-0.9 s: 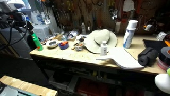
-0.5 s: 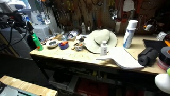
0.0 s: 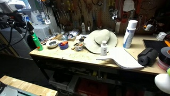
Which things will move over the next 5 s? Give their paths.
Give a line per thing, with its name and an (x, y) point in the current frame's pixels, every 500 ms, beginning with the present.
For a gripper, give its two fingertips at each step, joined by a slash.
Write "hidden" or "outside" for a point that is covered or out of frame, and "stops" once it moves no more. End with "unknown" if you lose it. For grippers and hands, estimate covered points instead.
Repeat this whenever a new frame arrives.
gripper: (34, 35)/(23, 34) (34, 35)/(23, 34) (34, 35)/(23, 34) (34, 35)/(23, 34) (34, 35)/(23, 33) (45, 27)/(37, 28) (50, 28)/(42, 29) (55, 35)/(49, 34) (63, 39)/(56, 39) (64, 40)/(56, 40) (63, 43)/(57, 43)

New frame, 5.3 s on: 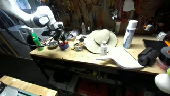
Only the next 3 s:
small orange object: (64, 43) (64, 43) (64, 43) (64, 40) (63, 39) (63, 37) (63, 36)
gripper: (65, 44)/(60, 43) (67, 44)/(63, 44) (66, 44)/(64, 44) (66, 39)/(63, 39) (63, 33)/(61, 33) (64, 33)/(61, 33) (65, 35)/(63, 35)

